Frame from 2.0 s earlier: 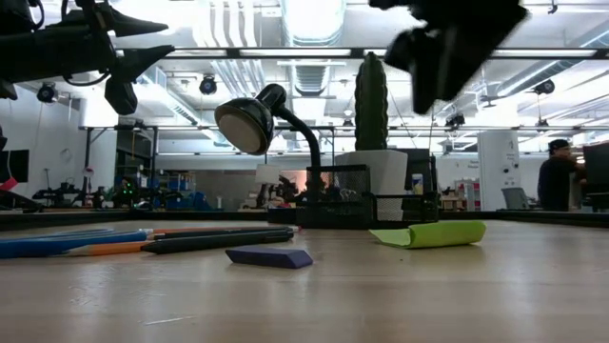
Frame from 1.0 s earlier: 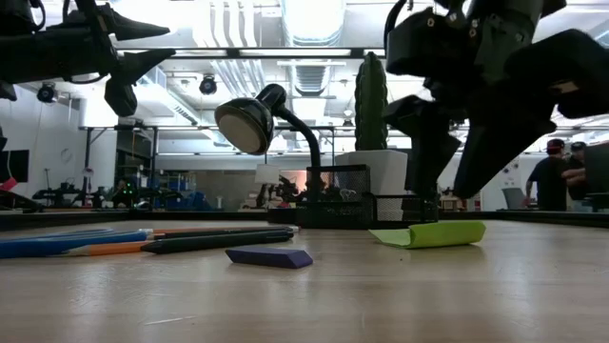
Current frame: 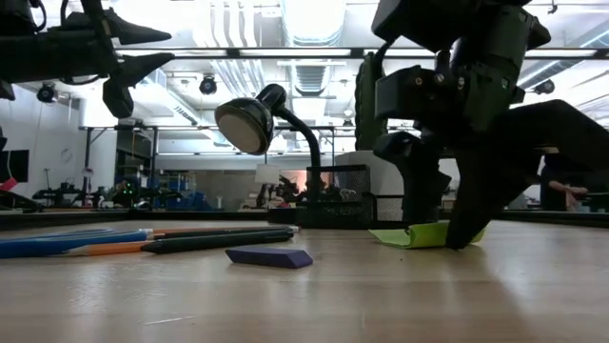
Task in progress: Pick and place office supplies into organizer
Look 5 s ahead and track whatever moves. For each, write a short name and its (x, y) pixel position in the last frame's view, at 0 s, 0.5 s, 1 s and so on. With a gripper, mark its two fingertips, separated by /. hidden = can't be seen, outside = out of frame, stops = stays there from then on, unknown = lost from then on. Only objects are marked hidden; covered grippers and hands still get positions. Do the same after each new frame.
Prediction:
green sticky note pad: (431, 234) (430, 235) (428, 233) (429, 221) (412, 182) (398, 151) (393, 165) (399, 188) (400, 199) (401, 206) (401, 207)
robot's right gripper: (447, 253)/(412, 242) (450, 259)/(423, 250) (429, 259)/(429, 259) (418, 224)/(418, 224) (396, 188)/(396, 188) (388, 155)/(388, 155) (386, 174)/(386, 174) (386, 194)/(386, 194) (392, 207)/(392, 207) stops

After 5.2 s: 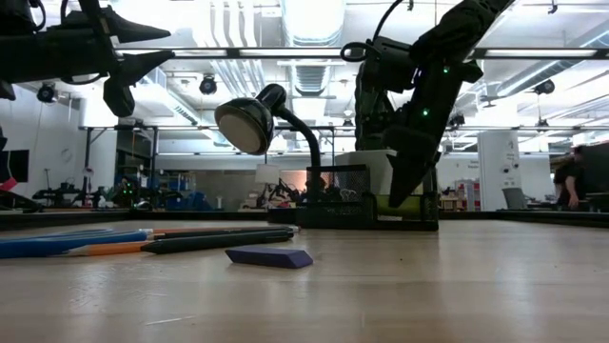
robot's right gripper: (389, 210)/(389, 210) (386, 205)/(388, 205) (365, 156)/(370, 160) (361, 69)/(355, 84) outside/(572, 86) outside outside outside outside outside outside

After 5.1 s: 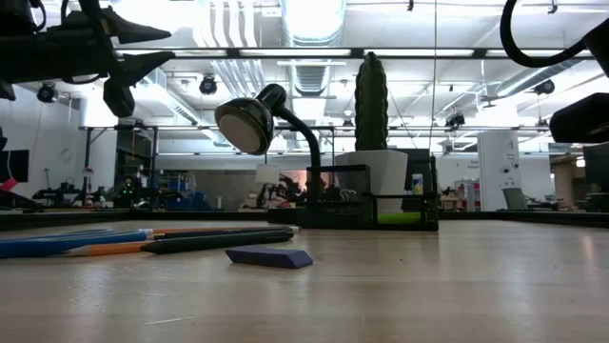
black binder clip: hidden hidden hidden hidden (330, 150) (328, 158) (326, 154) (322, 171) (322, 185) (324, 192) (324, 193)
robot's right gripper: outside outside (597, 146)/(596, 146) (428, 139)/(428, 139) (343, 135)/(343, 135) (331, 147)/(331, 147) (335, 143)/(335, 143) (323, 158)/(323, 158) (331, 188)/(331, 188) stops

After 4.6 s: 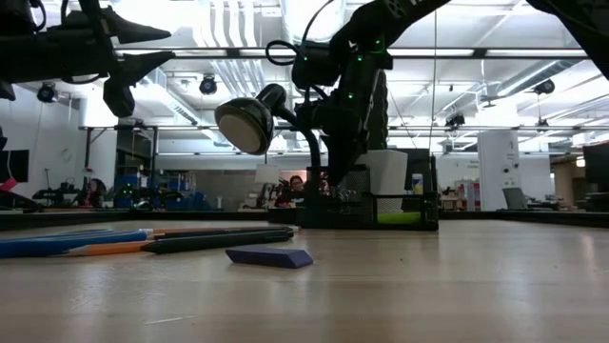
robot's right gripper: (330, 188)/(330, 188) (329, 187)/(329, 187) (328, 187)/(329, 187) (322, 172)/(325, 174) (287, 106)/(294, 114) (264, 33)/(274, 59) outside/(244, 14) (228, 53)/(261, 92) (216, 88)/(249, 124) (228, 198)/(262, 212) (254, 239)/(284, 243)

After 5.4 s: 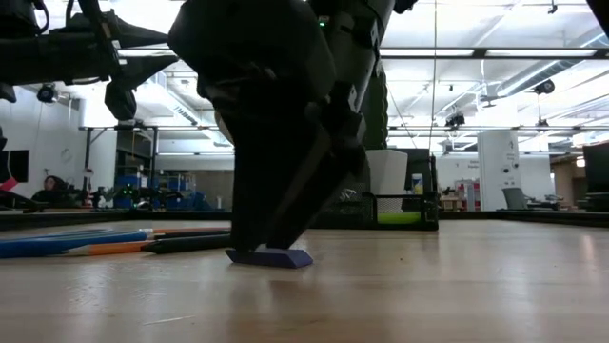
purple eraser: (269, 257) (269, 257) (269, 257) (269, 256) (282, 239) (304, 195) (311, 167) (314, 148) (322, 147) (322, 158) (325, 177)
robot's right gripper: (243, 252)/(272, 254) (257, 265)/(283, 264) (271, 269)/(282, 268) (276, 272)/(284, 272) (286, 243)/(293, 245) (312, 190)/(317, 194) (305, 161)/(310, 165) (315, 146)/(319, 148) (323, 150)/(326, 150) (321, 159)/(324, 159) (323, 181)/(326, 181)

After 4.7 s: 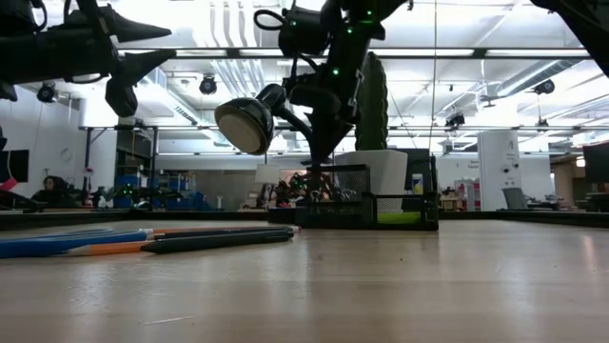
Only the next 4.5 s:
purple eraser: (317, 162) (331, 187) (323, 185) (323, 186) (324, 190) stops
robot's left gripper: (173, 54)/(170, 38) (173, 54)/(170, 38) (171, 51)/(168, 34) (170, 49)/(167, 33) (170, 49)/(167, 33) (170, 49)/(167, 33) (170, 48)/(166, 32) (168, 46)/(165, 30) (164, 50)/(162, 34) (174, 30)/(171, 14)
robot's right gripper: (315, 162)/(318, 162) (329, 189)/(332, 188) (319, 186)/(322, 186) (319, 186)/(322, 186) (319, 187)/(325, 186) (315, 151)/(322, 153) (300, 12)/(304, 20) outside outside (452, 23)/(452, 27)

